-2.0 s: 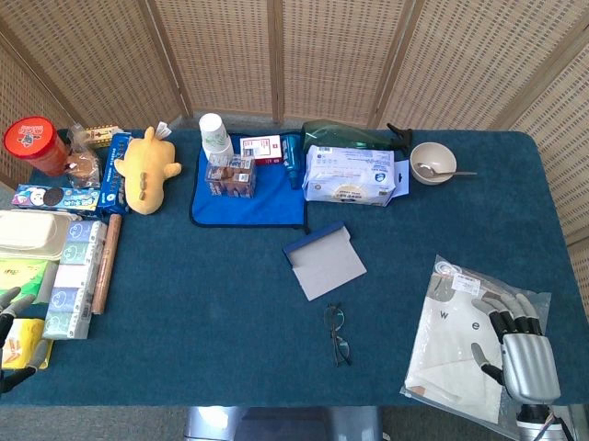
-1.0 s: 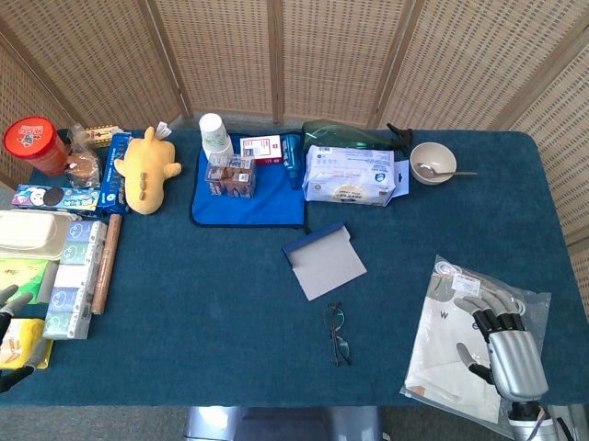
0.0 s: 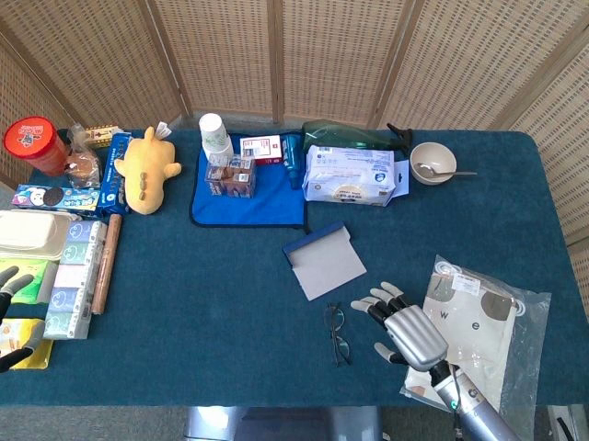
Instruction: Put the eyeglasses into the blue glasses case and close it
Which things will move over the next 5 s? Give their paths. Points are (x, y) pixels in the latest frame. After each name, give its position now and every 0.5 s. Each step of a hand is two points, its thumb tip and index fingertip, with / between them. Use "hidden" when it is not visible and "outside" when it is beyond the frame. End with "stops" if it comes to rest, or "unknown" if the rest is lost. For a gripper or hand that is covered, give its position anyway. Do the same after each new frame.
thin black-framed eyeglasses: (338, 334) (338, 334) (338, 334) (338, 334) (338, 334) (345, 327) (357, 318) (357, 318) (357, 318) (356, 316) (355, 312)
left robot hand: (41, 322)/(32, 277) (43, 316)/(35, 269) (43, 315)/(34, 269) (40, 317)/(30, 271) (38, 318)/(27, 272) (38, 317)/(28, 271) (41, 317)/(30, 271) (41, 317)/(30, 271) (34, 319)/(22, 273) (31, 319)/(19, 273) (29, 319)/(16, 273)
right robot hand: (376, 345)/(352, 304) (349, 345)/(319, 295) (334, 345)/(299, 292) (327, 347)/(290, 295) (327, 346)/(290, 295) (344, 334)/(312, 287) (362, 312)/(337, 271) (358, 327)/(335, 293) (348, 322)/(332, 301) (341, 315)/(334, 303) (338, 308)/(335, 302)

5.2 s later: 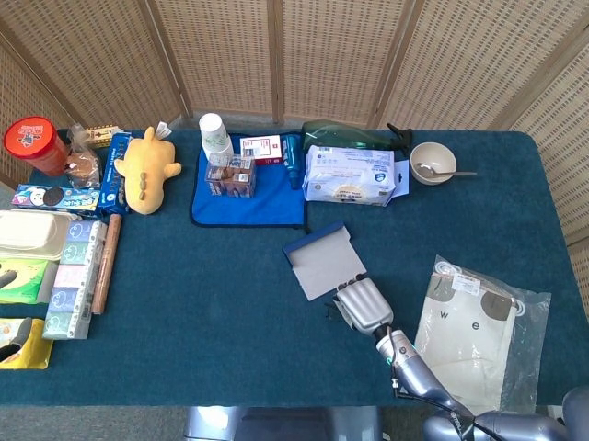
thin black-framed eyeglasses: (354, 310) (354, 305) (353, 302) (353, 303) (353, 304) (353, 304) (350, 303) (345, 299) (337, 290) (328, 280) (324, 270)
left robot hand: (29, 319)/(16, 273) (30, 319)/(17, 273) (33, 318)/(21, 272) (34, 317)/(22, 271) (33, 316)/(21, 271) (28, 318)/(15, 272) (21, 319)/(6, 273) (18, 319)/(3, 274) (17, 320)/(2, 275) (14, 322)/(0, 277) (11, 324)/(0, 279)
right robot hand: (337, 306)/(335, 300) (335, 301)/(332, 296) (338, 302)/(335, 296) (341, 314)/(336, 280) (342, 322)/(337, 270) (353, 315)/(345, 278) (354, 305)/(347, 288) (348, 300)/(343, 289) (342, 292)/(335, 281) (334, 281)/(324, 269) (334, 271)/(318, 249)

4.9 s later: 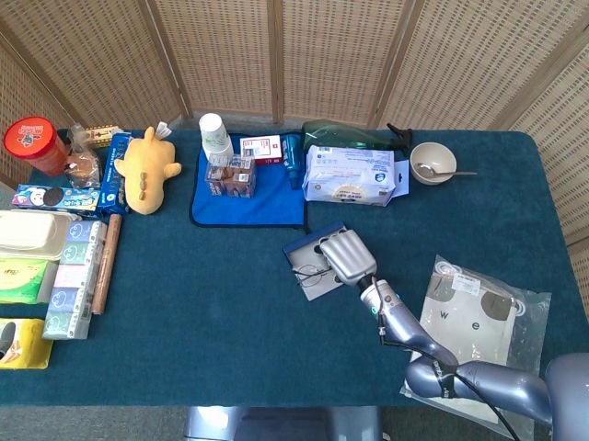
left robot hand: (12, 323)/(0, 278) (9, 325)/(0, 280) (11, 324)/(0, 279) (10, 326)/(0, 281) (10, 328)/(0, 283) (5, 330)/(0, 285) (2, 332)/(0, 287) stops
right robot hand: (333, 273)/(318, 252) (335, 265)/(318, 242) (339, 266)/(319, 237) (344, 267)/(322, 238) (331, 268)/(307, 237) (309, 272)/(284, 242) (312, 275)/(290, 247) (316, 271)/(293, 242) (322, 273)/(300, 245) (313, 273)/(294, 247) (287, 260)/(287, 240)

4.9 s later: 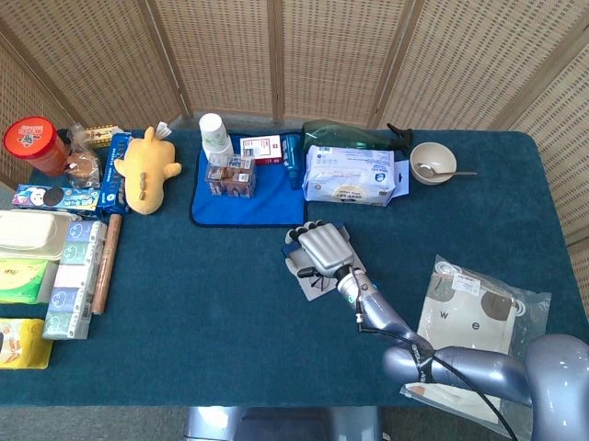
thin black-framed eyeglasses: (322, 265) (322, 265) (326, 269) (343, 285) (351, 291) stops
blue glasses case with grey lining: (325, 261) (325, 261) (329, 265) (346, 282) (355, 289) stops
left robot hand: (1, 334)/(0, 289) (0, 335)/(0, 290) (0, 336)/(0, 291) (5, 332)/(0, 288) (12, 332)/(0, 288) (16, 331)/(0, 288) (17, 331)/(0, 288) (9, 333)/(0, 290) stops
right robot hand: (288, 261)/(287, 241) (283, 251)/(285, 232) (288, 255)/(295, 241) (305, 268)/(316, 254) (323, 270)/(334, 257) (335, 288)/(327, 242) (335, 291)/(325, 236) (330, 292)/(321, 233) (329, 293)/(321, 235) (332, 293)/(327, 237) (339, 292)/(334, 234)

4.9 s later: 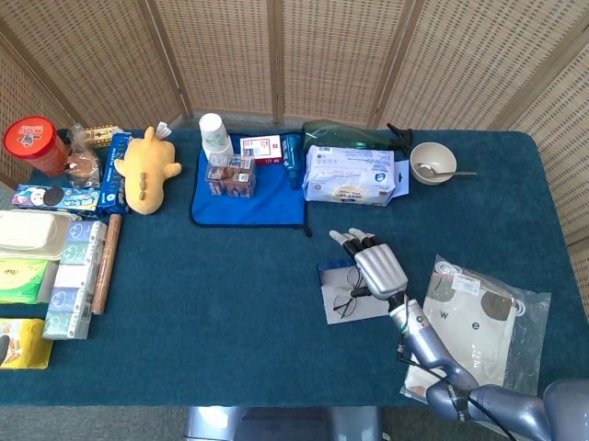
thin black-framed eyeglasses: (350, 292) (352, 292) (350, 292) (348, 293) (348, 291) (348, 285) (351, 282) (352, 282) (353, 282) (358, 281) (359, 279)
right robot hand: (337, 291)/(330, 232) (350, 294)/(347, 239) (350, 296)/(345, 240) (351, 304)/(341, 246) (345, 306)/(331, 248) (335, 293)/(322, 237) (335, 293)/(323, 236) (322, 295)/(309, 239) (323, 288)/(308, 235) (333, 282)/(316, 228) (340, 287)/(320, 235)

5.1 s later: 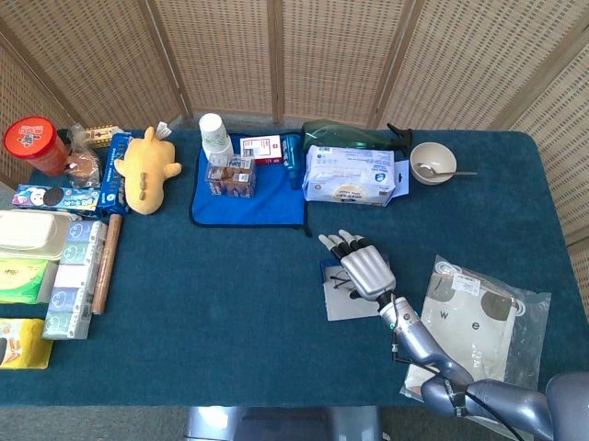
thin black-framed eyeglasses: (359, 278) (357, 274) (357, 273) (357, 273) (357, 273) (358, 275) (361, 288) (361, 307) (361, 310) (358, 322) (350, 335)
blue glasses case with grey lining: (357, 287) (357, 287) (357, 287) (357, 287) (357, 287) (358, 289) (361, 302) (364, 322) (364, 325) (359, 336) (352, 350)
left robot hand: (4, 339)/(0, 295) (0, 342)/(0, 297) (6, 339)/(0, 296) (20, 336)/(7, 293) (37, 335)/(24, 290) (46, 333)/(33, 289) (44, 334)/(31, 289) (37, 338)/(23, 294) (42, 335)/(28, 291) (42, 335)/(29, 291) (38, 338)/(24, 293)
right robot hand: (341, 289)/(320, 237) (341, 280)/(319, 232) (340, 279)/(319, 230) (337, 280)/(321, 233) (337, 279)/(332, 239) (345, 283)/(349, 249) (350, 304)/(355, 269) (349, 323)/(354, 287) (361, 320)/(369, 284) (360, 338)/(367, 300) (352, 353)/(358, 313)

